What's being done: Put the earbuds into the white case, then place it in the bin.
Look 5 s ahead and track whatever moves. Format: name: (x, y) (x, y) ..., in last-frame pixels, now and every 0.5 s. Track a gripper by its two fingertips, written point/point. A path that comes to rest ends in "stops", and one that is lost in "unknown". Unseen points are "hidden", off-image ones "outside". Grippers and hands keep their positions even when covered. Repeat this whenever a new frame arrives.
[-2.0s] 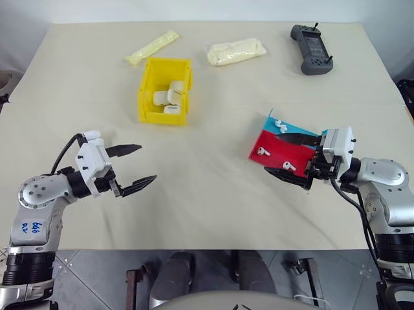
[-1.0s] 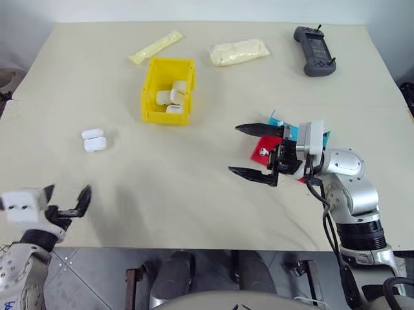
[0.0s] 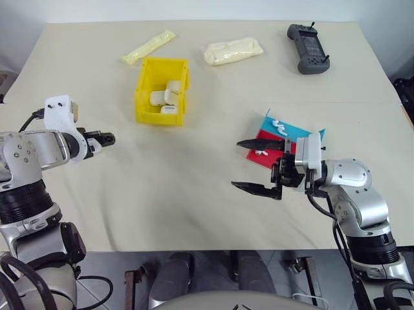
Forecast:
white earbud charging case: (88, 142) (90, 141) (90, 141) (90, 138) (89, 128) (166, 137) (240, 153) (258, 160) (250, 158) (253, 158) (253, 157)
white earbud: (287, 166) (288, 166) hidden hidden hidden hidden (293, 168) (291, 167) (298, 169) (294, 167) (294, 167)
white earbud: (282, 130) (283, 130) (284, 131) (283, 131) (282, 130) (291, 133) (289, 132) (287, 131) (295, 134) (290, 131) hidden
left gripper: (69, 136)/(114, 138) (59, 134)/(100, 137) (73, 141)/(107, 146) (80, 140)/(106, 142) (82, 137)/(105, 133) (158, 134)/(180, 150) (235, 142)/(249, 174) (254, 148)/(264, 183) (246, 146)/(256, 178) (249, 146)/(260, 178) (249, 146)/(260, 179)
right gripper: (236, 143)/(231, 183) (237, 147)/(230, 185) (237, 147)/(228, 186) (237, 148)/(227, 187) (238, 148)/(228, 187) (277, 147)/(262, 183) (331, 158)/(310, 189) (355, 170)/(334, 199) (304, 156)/(290, 180) (294, 157)/(294, 173) (293, 159)/(294, 172)

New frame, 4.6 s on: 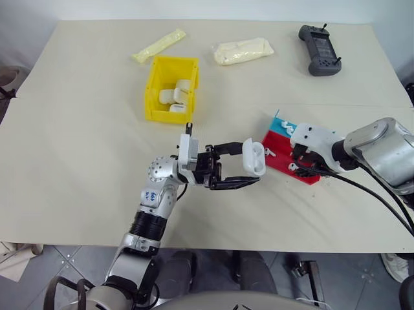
white earbud charging case: (254, 158) (253, 157) (253, 157) (249, 158) (239, 160) (237, 160) (236, 156) (237, 156) (238, 158) (241, 150) (240, 153)
white earbud: (294, 167) (294, 167) (294, 167) (292, 165) (277, 154) (256, 134) (245, 142) (243, 143) stops
left gripper: (250, 146)/(261, 179) (249, 146)/(260, 178) (249, 145)/(259, 178) (245, 147)/(255, 179) (237, 150)/(245, 180) (234, 151)/(242, 180) (233, 148)/(242, 176) (234, 148)/(243, 176) (235, 150)/(245, 178) (237, 143)/(248, 172) (236, 145)/(247, 173)
right gripper: (294, 158)/(294, 173) (292, 159)/(293, 171) (291, 161)/(292, 170) (290, 161)/(290, 168) (276, 150)/(272, 157) (256, 127)/(249, 137) (245, 134)/(239, 145) (243, 135)/(237, 145) (241, 137)/(237, 147) (257, 131)/(245, 167) (316, 139)/(298, 170)

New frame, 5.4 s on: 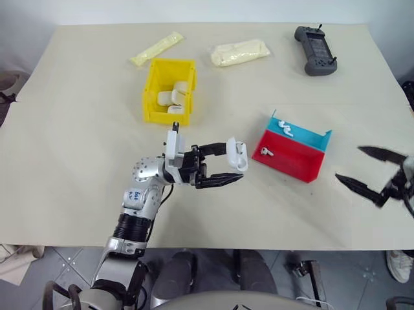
white earbud: (288, 131) (290, 131) (288, 130) (287, 130) (289, 131) (290, 132) (295, 132) (296, 132) (295, 132) (293, 132) (299, 126)
right gripper: (357, 147)/(335, 175) (318, 110)/(303, 134) (297, 114)/(287, 134) (291, 118)/(285, 134) (288, 120)/(284, 132) (285, 121)/(282, 130) (290, 121)/(283, 133) (294, 125)/(290, 135) (294, 127)/(291, 136) (293, 128)/(290, 136) (299, 122)/(295, 129)

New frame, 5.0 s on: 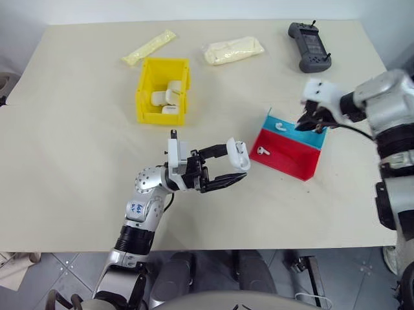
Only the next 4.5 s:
white earbud charging case: (238, 155) (241, 154) (238, 151) (236, 150) (234, 149) (230, 146) (228, 167) (232, 164) (211, 141) (155, 99)
white earbud: (240, 147) (243, 147) (240, 143) (238, 142) (235, 141) (233, 139) hidden hidden hidden hidden
white earbud: (299, 126) (283, 136) (258, 139) (245, 147) (240, 154) (235, 152) hidden hidden hidden hidden
left gripper: (234, 148)/(247, 174) (237, 147)/(249, 174) (234, 145)/(246, 170) (233, 144)/(244, 169) (230, 143)/(241, 168) (226, 138)/(235, 163) (226, 154)/(229, 180) (230, 152)/(233, 177) (206, 134)/(215, 154) (145, 99)/(166, 109)
right gripper: (299, 122)/(295, 129) (284, 130)/(279, 139) (261, 134)/(254, 141) (248, 143)/(242, 149) (243, 146)/(239, 156) (261, 147)/(256, 161) (228, 152)/(228, 155) (236, 159)/(236, 162) (268, 155)/(262, 165) (301, 134)/(281, 163)

